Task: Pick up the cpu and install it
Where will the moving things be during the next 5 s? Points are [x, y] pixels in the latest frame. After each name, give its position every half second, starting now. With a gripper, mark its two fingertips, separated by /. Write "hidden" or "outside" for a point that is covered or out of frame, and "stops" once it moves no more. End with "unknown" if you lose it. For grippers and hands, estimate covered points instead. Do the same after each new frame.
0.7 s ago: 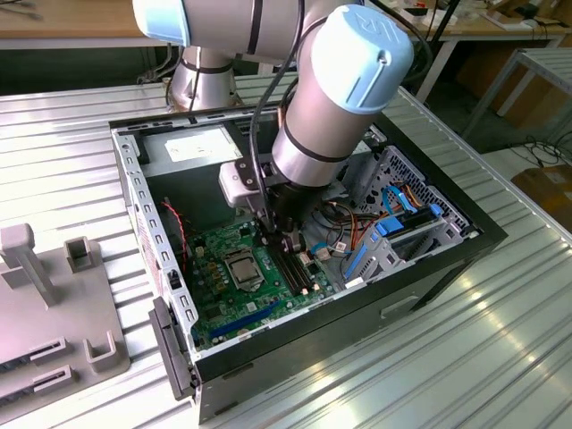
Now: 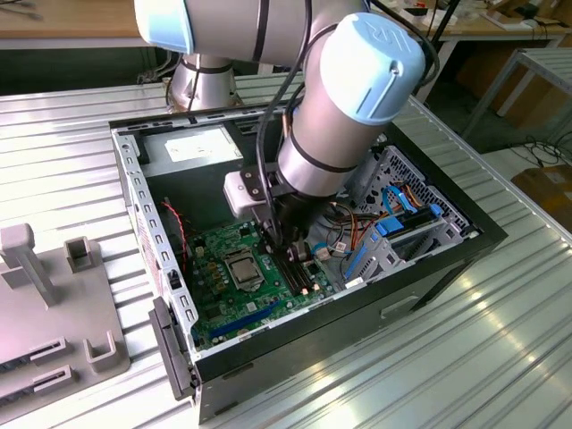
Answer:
gripper: [265, 250]/[265, 251] [266, 252]/[266, 252] [267, 253]/[268, 253] [268, 254]/[268, 254] [269, 267]/[269, 267] [270, 274]/[270, 275] [272, 276]/[272, 277] [274, 278]/[274, 278] [275, 279]/[275, 280] [277, 274]/[277, 274] [277, 269]/[277, 269]

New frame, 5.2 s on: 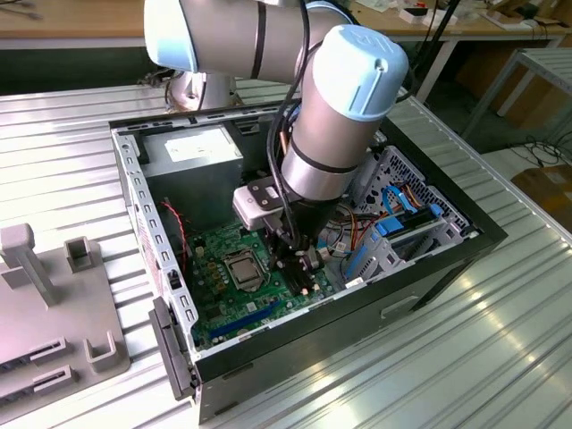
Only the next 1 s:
gripper: [275, 268]/[275, 268] [264, 264]/[264, 264] [263, 263]/[263, 264]

